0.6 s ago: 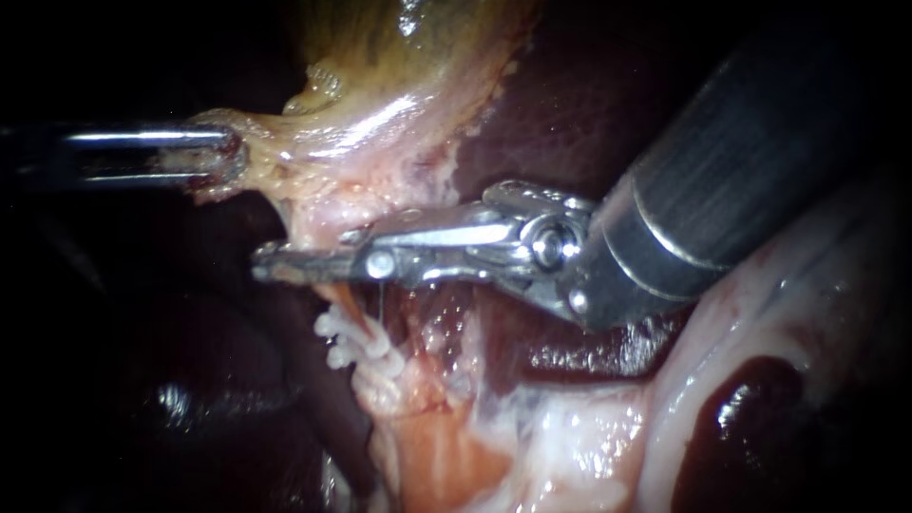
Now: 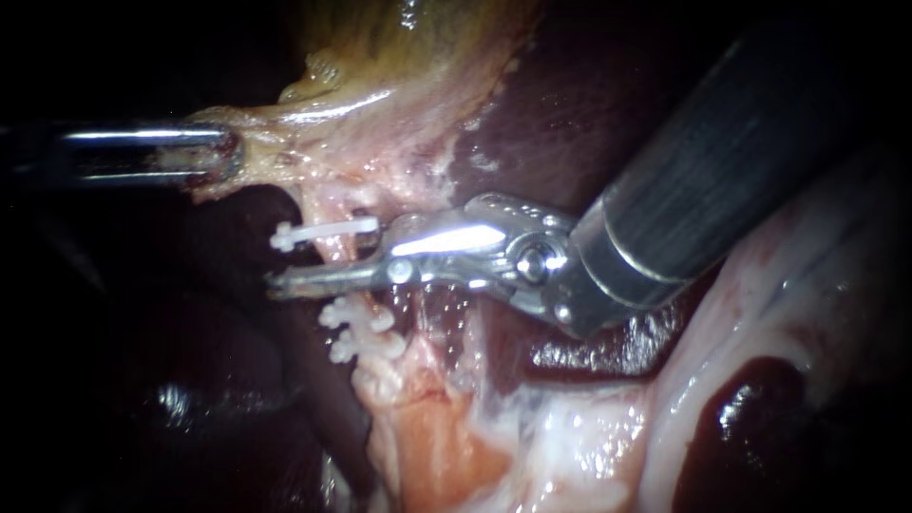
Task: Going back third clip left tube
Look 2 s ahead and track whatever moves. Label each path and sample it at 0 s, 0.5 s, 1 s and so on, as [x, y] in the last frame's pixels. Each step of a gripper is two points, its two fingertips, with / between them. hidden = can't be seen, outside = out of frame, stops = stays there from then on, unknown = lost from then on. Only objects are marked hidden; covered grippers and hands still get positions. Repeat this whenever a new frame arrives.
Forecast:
white surgical clip: [323, 232] [322, 231] [321, 231] [354, 241] [375, 247]
yellow-green gallbladder: [390, 86] [389, 84] [389, 84] [410, 88] [423, 90]
left gripper: [239, 143]/[237, 174] [235, 143]/[232, 174] [234, 143]/[231, 174] [284, 151]/[281, 183] [314, 157]/[311, 188]
right gripper: [271, 278]/[269, 291] [385, 235]/[370, 312] [524, 247]/[523, 339] [533, 242]/[534, 337] [539, 239]/[540, 336]

